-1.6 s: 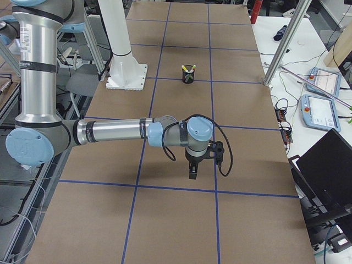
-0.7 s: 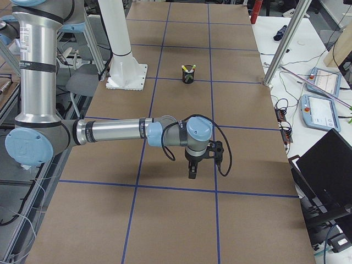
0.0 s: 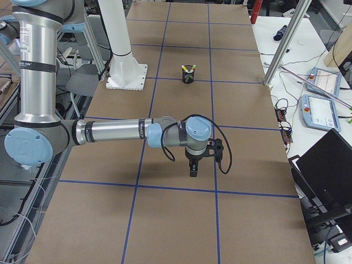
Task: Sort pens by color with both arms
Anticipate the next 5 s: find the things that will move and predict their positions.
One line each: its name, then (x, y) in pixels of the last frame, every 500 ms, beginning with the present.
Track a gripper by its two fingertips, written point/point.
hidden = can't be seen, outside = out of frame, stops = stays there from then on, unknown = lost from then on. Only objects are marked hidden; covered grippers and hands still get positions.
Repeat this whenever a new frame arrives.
robot's right gripper: (193, 154)/(192, 173) (193, 151)/(192, 170) (193, 141)/(194, 159) (196, 116)/(196, 132) (199, 87)/(197, 102) (188, 68)/(186, 80) (183, 64)/(182, 75) (185, 64)/(183, 75) (185, 64)/(183, 75) (186, 66)/(184, 75) (188, 69)/(187, 73)

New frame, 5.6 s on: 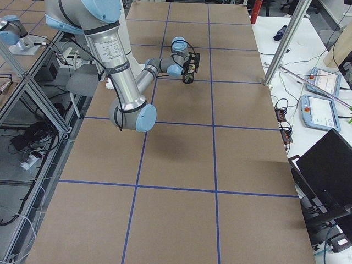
blue marker pen: hidden hidden hidden hidden hidden (232, 84) (232, 87) (233, 91) (230, 94) (228, 96) (226, 99)
robot's right gripper: (188, 69)/(187, 74) (187, 70)/(187, 72) (191, 61)/(190, 64) (201, 60)/(200, 62) (216, 69)/(215, 71) (228, 79)/(227, 81) (235, 84)/(235, 86) (230, 88)/(230, 90) (227, 90)/(226, 92) (226, 89)/(225, 93) (225, 85)/(224, 92)

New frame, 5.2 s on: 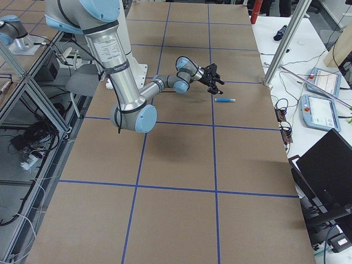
robot's left gripper: outside (199, 1)/(201, 5) (195, 22)/(198, 29) (197, 41)/(201, 49) (200, 57)/(203, 67) (192, 64)/(195, 73) (191, 66)/(193, 73) (192, 66)/(194, 73) (193, 68)/(193, 70) (193, 56)/(193, 58) (201, 47)/(202, 49)
robot's right gripper: (224, 85)/(223, 93) (223, 89)/(221, 101) (223, 108)/(223, 122) (219, 127)/(220, 143) (214, 133)/(215, 150) (213, 134)/(214, 150) stops

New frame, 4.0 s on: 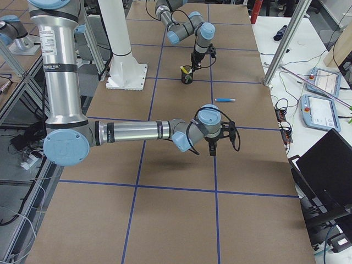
white marker with red cap: hidden hidden hidden (216, 61) (226, 69) (233, 75) (233, 80) (226, 86) hidden hidden hidden
robot's left gripper: (192, 68)/(193, 70) (192, 58)/(193, 59) (200, 47)/(200, 49) (220, 52)/(220, 53) (230, 58)/(231, 60) (231, 69)/(232, 70) (231, 73)/(231, 75) (230, 75)/(230, 77) (227, 73)/(229, 79) (226, 66)/(227, 73) (220, 46)/(221, 52)
robot's right gripper: (213, 136)/(213, 152) (213, 137)/(213, 153) (214, 137)/(215, 153) (215, 136)/(216, 152) (216, 134)/(217, 150) (218, 134)/(219, 150) (218, 135)/(219, 151) (218, 134)/(219, 150) (219, 132)/(220, 148) (227, 120)/(227, 136) (227, 95)/(223, 109)

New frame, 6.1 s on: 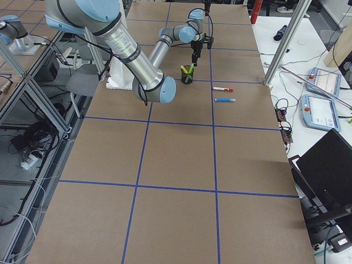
green highlighter pen: (189, 74) (189, 74) (189, 74) (189, 74) (190, 71) (192, 66) (193, 60) (205, 60) (220, 63) (235, 65) (230, 70)
robot's right gripper: (199, 58)/(195, 66) (194, 61)/(191, 66) (193, 64)/(191, 67) (193, 65)/(191, 67) (192, 66)/(191, 67) (193, 64)/(192, 65) (195, 54)/(194, 55) (207, 42)/(206, 43) (224, 50)/(224, 52) (233, 59)/(233, 61) (229, 66)/(229, 68)

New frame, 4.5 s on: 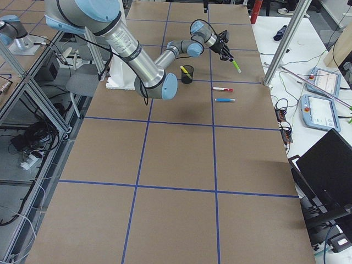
green highlighter pen: (235, 65) (230, 70) (225, 75) (220, 79) stops
robot's left gripper: (207, 9)/(206, 12) (207, 9)/(206, 12) (207, 9)/(206, 12) (207, 9)/(206, 12) (209, 9)/(209, 12) (211, 14)/(213, 17) (200, 34)/(205, 38) (187, 51)/(191, 57) (186, 55)/(187, 62) (188, 57)/(187, 65) (190, 60)/(189, 68)
robot's right gripper: (233, 59)/(233, 61) (229, 67)/(229, 68) (227, 68)/(227, 70) (226, 67)/(226, 71) (223, 60)/(223, 70) (224, 72)/(223, 84) (221, 99)/(220, 112) (219, 110)/(218, 123) stops

